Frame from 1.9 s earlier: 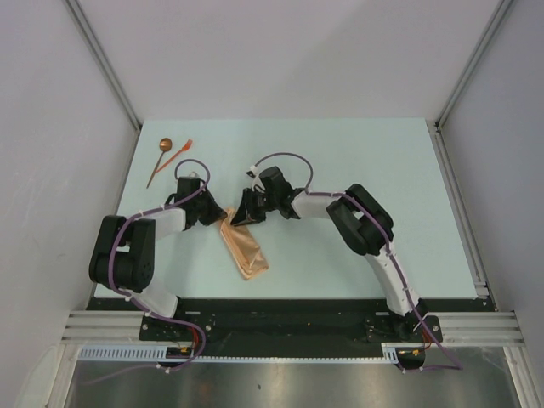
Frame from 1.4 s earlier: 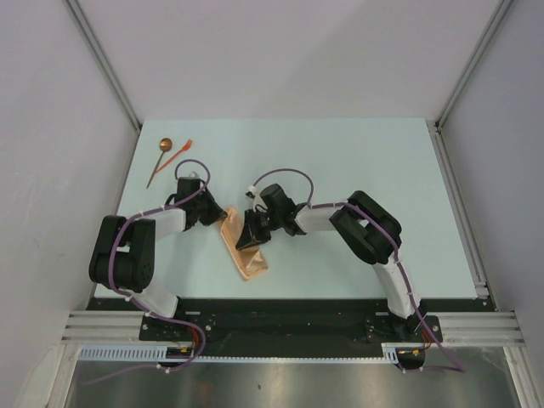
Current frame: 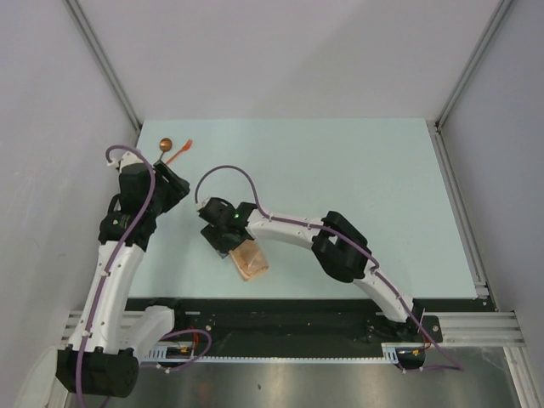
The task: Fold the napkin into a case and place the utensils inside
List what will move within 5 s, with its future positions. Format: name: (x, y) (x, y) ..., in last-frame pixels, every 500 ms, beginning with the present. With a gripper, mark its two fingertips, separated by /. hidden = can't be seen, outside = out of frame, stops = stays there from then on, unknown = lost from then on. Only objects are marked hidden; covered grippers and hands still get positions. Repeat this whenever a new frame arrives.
peach satin napkin: (242, 246) (243, 241) (243, 235) (249, 235) (266, 231) (271, 231) (271, 231) (273, 231) (273, 230) (273, 229) (275, 222)
robot's left gripper: (171, 194)/(186, 183) (171, 196)/(186, 184) (181, 192)/(196, 183) (196, 191)/(209, 183) (216, 199)/(228, 193) (243, 211)/(254, 206) (250, 201)/(255, 199) (264, 211)/(267, 209) (250, 187)/(261, 182) (213, 189)/(226, 185) (218, 196)/(231, 192)
robot's right gripper: (224, 253)/(239, 241) (235, 244)/(236, 243) (233, 234)/(233, 234) (244, 227)/(244, 227) (266, 226)/(266, 227) (291, 204)/(302, 208) (279, 246)/(284, 245) (290, 253)/(293, 253) (271, 242)/(283, 237) (255, 260)/(257, 260) (277, 242)/(277, 242)

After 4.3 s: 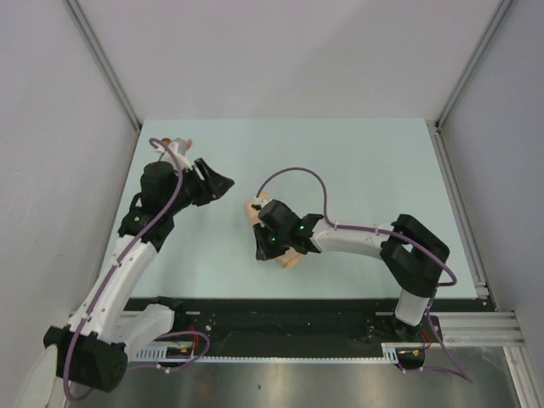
peach satin napkin: (272, 230) (274, 228) (276, 202) (281, 184) stops
orange plastic fork: (174, 156) (174, 156) (174, 156) (174, 156) (174, 157) (175, 157) (177, 157) (195, 144) (256, 178) (288, 193) (293, 183)
robot's left gripper: (221, 186)/(233, 181) (215, 196)/(228, 191) (219, 193)/(231, 187) (192, 164)/(207, 155) (178, 141)/(198, 143) (172, 150)/(190, 153) (181, 154)/(181, 154) (186, 143)/(186, 143) (274, 178)/(274, 178) (295, 203)/(295, 203) (292, 201)/(292, 201)
robot's right gripper: (258, 257)/(262, 255) (264, 253)/(264, 253) (292, 218)/(292, 218) (301, 197)/(305, 197) (285, 226)/(297, 225) (289, 225)/(300, 225) (290, 223)/(301, 222) (306, 200)/(322, 205) (304, 181)/(317, 185) (305, 176)/(311, 178) (301, 186)/(307, 187)

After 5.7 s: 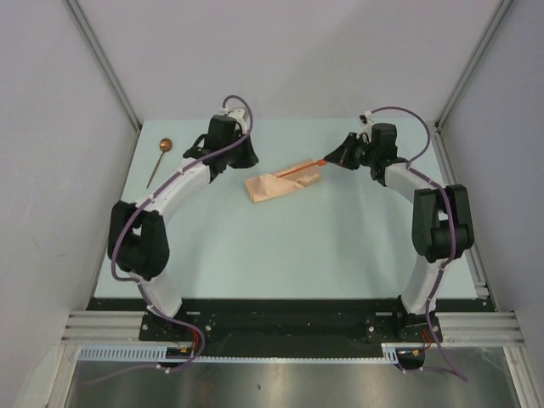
orange plastic fork: (300, 169) (302, 165) (296, 167) (289, 170) (284, 173) stops
copper spoon: (160, 161) (160, 161) (160, 161) (160, 161) (160, 161) (160, 161) (160, 161) (160, 161) (163, 161) (167, 162) (229, 172)
robot's left gripper: (259, 161)/(259, 161) (259, 180)/(259, 180) (254, 178)/(254, 178) (253, 179)/(253, 179) (253, 180)/(253, 180) (219, 165)/(237, 155) (152, 145)/(176, 137) (152, 159)/(174, 155) (152, 162)/(167, 158) (167, 164)/(167, 164) (224, 160)/(224, 160)
robot's right gripper: (325, 159)/(325, 159) (327, 154)/(327, 154) (322, 156)/(322, 156) (314, 160)/(314, 160) (302, 163)/(302, 163) (296, 160)/(307, 163) (299, 169)/(317, 171) (301, 202)/(318, 202) (301, 200)/(317, 199) (299, 198)/(315, 198) (290, 168)/(307, 170)

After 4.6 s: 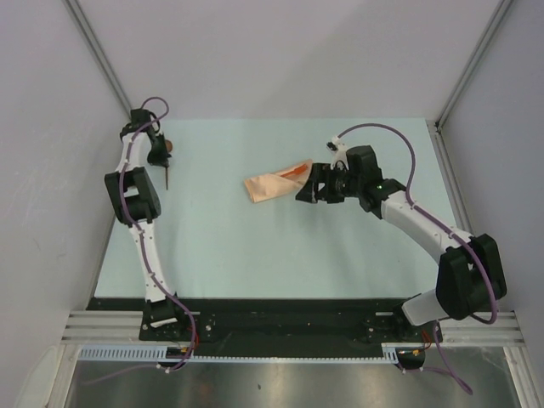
copper spoon: (167, 162) (240, 174) (274, 188) (281, 189) (298, 178) (324, 165) (325, 165) (314, 169) (297, 175) (287, 184) (287, 186)
robot's left gripper: (169, 165)/(169, 165) (239, 165)/(239, 165) (276, 193)/(276, 193) (276, 193)/(276, 193) (250, 179)/(252, 178) (260, 184)/(260, 184) (258, 184)/(258, 184) (256, 193)/(256, 193) (256, 193)/(256, 193) (256, 193)/(256, 193) (258, 171)/(270, 170)
robot's right gripper: (297, 197)/(315, 196) (291, 163)/(306, 166) (299, 167)/(305, 168) (299, 174)/(299, 174) (340, 169)/(340, 169) (351, 157)/(351, 157) (349, 154)/(349, 154) (339, 157)/(339, 157) (321, 164)/(321, 164) (311, 173)/(311, 173) (309, 164)/(330, 167)

